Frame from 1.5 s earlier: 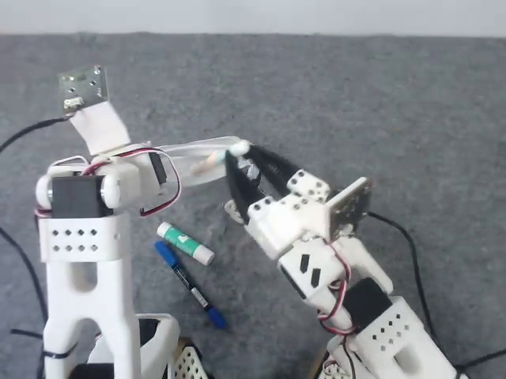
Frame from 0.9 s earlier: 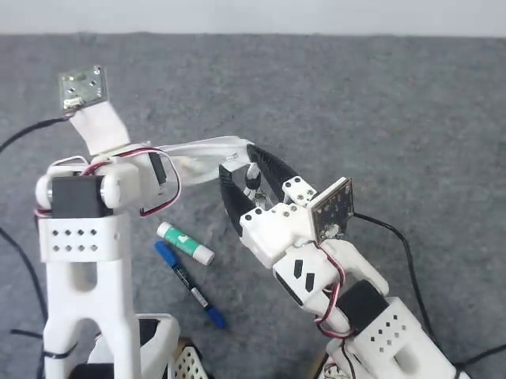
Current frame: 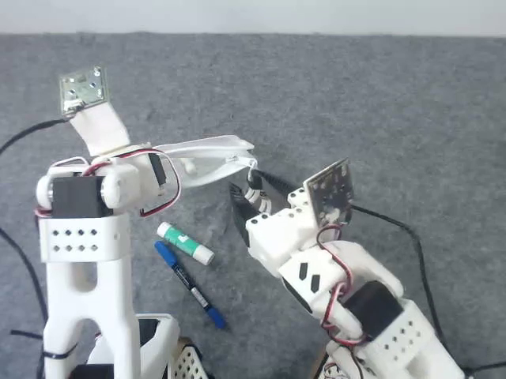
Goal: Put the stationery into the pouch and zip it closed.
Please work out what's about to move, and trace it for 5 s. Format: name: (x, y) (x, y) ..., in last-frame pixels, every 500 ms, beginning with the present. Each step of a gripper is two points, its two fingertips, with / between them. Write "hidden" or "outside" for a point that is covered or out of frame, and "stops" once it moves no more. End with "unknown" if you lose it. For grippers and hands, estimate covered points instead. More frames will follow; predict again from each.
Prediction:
beige pen: hidden hidden (296, 216) (296, 216) (296, 216) (296, 216) (296, 216) (297, 215) (296, 221) (294, 227) (292, 233)
lilac rectangular eraser: hidden hidden hidden hidden (288, 233) (288, 233) (288, 233) (288, 233) (291, 240) stops
right gripper: (230, 183)/(252, 170) (247, 182)/(268, 173) (263, 181)/(285, 175) (284, 188)/(304, 183) (302, 191)/(322, 186) (315, 193)/(338, 187) (318, 193)/(338, 202) (318, 189)/(337, 198) (314, 191)/(330, 197) (309, 193)/(324, 196) (304, 193)/(319, 196)

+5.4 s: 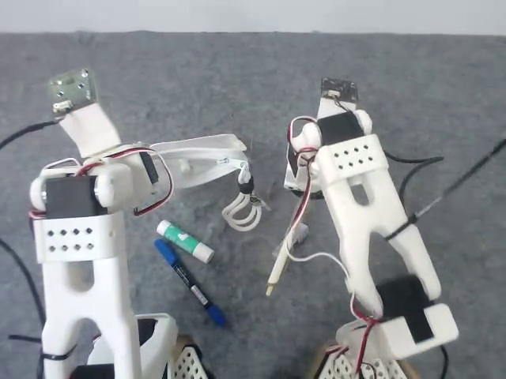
beige pen: (289, 239) (283, 247) (278, 249) (265, 248) (248, 239) (243, 226) (243, 213) (242, 196) (233, 184) (225, 172) (214, 167)
right gripper: (300, 194)/(315, 196) (293, 198)/(308, 200) (286, 201)/(302, 201) (272, 202)/(288, 200) (256, 198)/(273, 194) (258, 191)/(276, 187) (261, 185)/(280, 181) (257, 178)/(277, 171) (247, 171)/(263, 163) (236, 165)/(250, 155) (221, 168)/(235, 153)

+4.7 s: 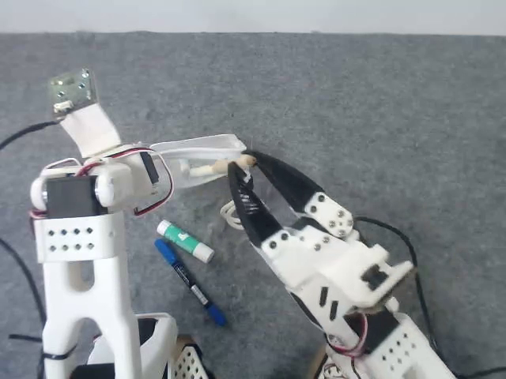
translucent white zipper pouch: (185, 163) (185, 163) (185, 163) (185, 163) (167, 163) (116, 163) stops
pastel pen: (184, 166) (184, 166) (184, 166) (184, 166) (167, 167) (115, 165) stops
beige pen: (221, 167) (210, 168) (198, 169) (196, 168) (179, 167) (129, 160) (123, 161) stops
left gripper: (143, 171)/(142, 166) (143, 171)/(142, 166) (143, 171)/(142, 166) (143, 171)/(142, 166) (126, 173)/(124, 168) (83, 179)/(79, 175) stops
right gripper: (232, 163)/(244, 152) (214, 172)/(229, 153) (196, 181)/(214, 155) (216, 183)/(235, 160) (231, 193)/(251, 173) (241, 205)/(258, 188) (259, 205)/(278, 192) (264, 216)/(287, 207) (268, 227)/(295, 222) (273, 237)/(300, 234) (278, 247)/(301, 243)

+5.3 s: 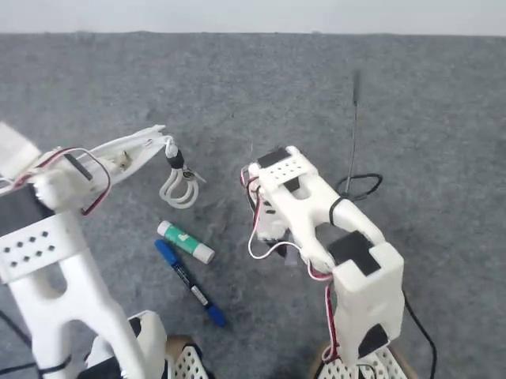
lilac rectangular eraser: (292, 246) (293, 246) (289, 225) hidden (263, 194) hidden hidden (254, 238) (253, 239) (251, 240) (252, 245)
right gripper: (281, 253)/(302, 249) (285, 253)/(301, 250) (281, 233)/(299, 232) (268, 219)/(286, 216) (256, 200)/(277, 197) (256, 210)/(278, 203) (256, 224)/(279, 215) (251, 227)/(274, 220) (245, 229)/(267, 223) (238, 232)/(259, 225) (239, 233)/(257, 227)

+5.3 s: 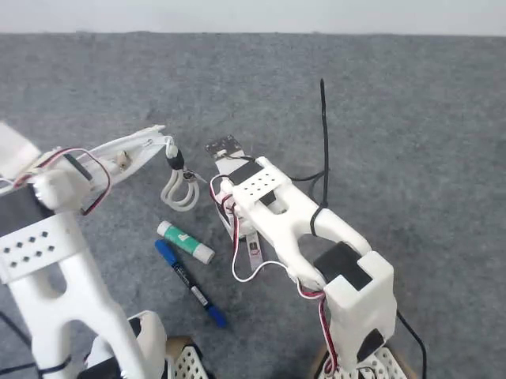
translucent white zipper pouch: (113, 163) (113, 163) (113, 163) (121, 161) (135, 157) (149, 154) (152, 153) stops
pastel pen: (112, 165) (112, 165) (112, 165) (119, 163) (131, 160) (143, 157) (145, 156) (145, 156) (145, 156) (146, 159) hidden
beige pen: (123, 161) (123, 161) (123, 161) (130, 159) (142, 156) (153, 152) (156, 152) (156, 152) (156, 152) (156, 154) (156, 156)
lilac rectangular eraser: (253, 248) (257, 253) (256, 259) (252, 253) (246, 243) (240, 232) (219, 200) (194, 164) (175, 150) (173, 156) (169, 164)
left gripper: (81, 180)/(77, 176) (81, 180)/(77, 176) (81, 180)/(77, 176) (89, 178)/(86, 174) (104, 174)/(101, 169) (118, 170)/(116, 165) stops
right gripper: (241, 234)/(257, 229) (244, 238)/(261, 233) (243, 243)/(259, 238) (239, 239)/(256, 232) (233, 231)/(249, 221) (227, 223)/(243, 211) (209, 185)/(225, 172) (187, 148)/(203, 134) (167, 134)/(181, 121) (162, 148)/(175, 134) (158, 161)/(171, 145)

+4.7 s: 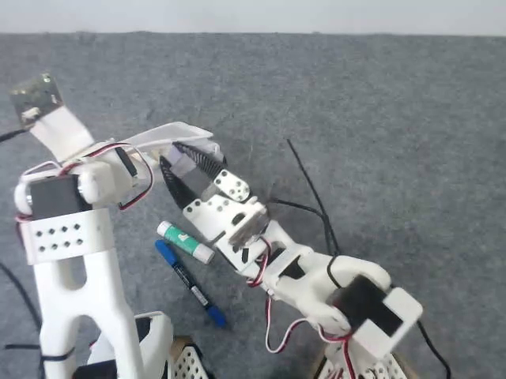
translucent white zipper pouch: (154, 155) (154, 155) (151, 156) (149, 156) (142, 156) (86, 159) (72, 160) stops
lilac rectangular eraser: (172, 160) (167, 166) (162, 167) (158, 168) (152, 166) (103, 160) (91, 159) stops
green and white glue stick: (186, 242) (186, 242) (186, 242) (186, 242) (186, 242) (186, 242) (186, 242) (186, 241) (201, 240) (233, 240) (245, 244)
left gripper: (122, 168)/(119, 163) (122, 168)/(119, 163) (118, 169)/(115, 164) (115, 169)/(112, 164) (108, 169)/(106, 164) (57, 180)/(54, 176) (45, 183)/(41, 179) stops
right gripper: (161, 156)/(173, 142) (157, 163)/(169, 148) (158, 176)/(175, 154) (163, 188)/(184, 164) (174, 197)/(195, 174) (170, 220)/(190, 199) (173, 234)/(192, 216) (178, 245)/(196, 228) (196, 249)/(211, 235) (227, 246)/(239, 233) (236, 248)/(247, 234)

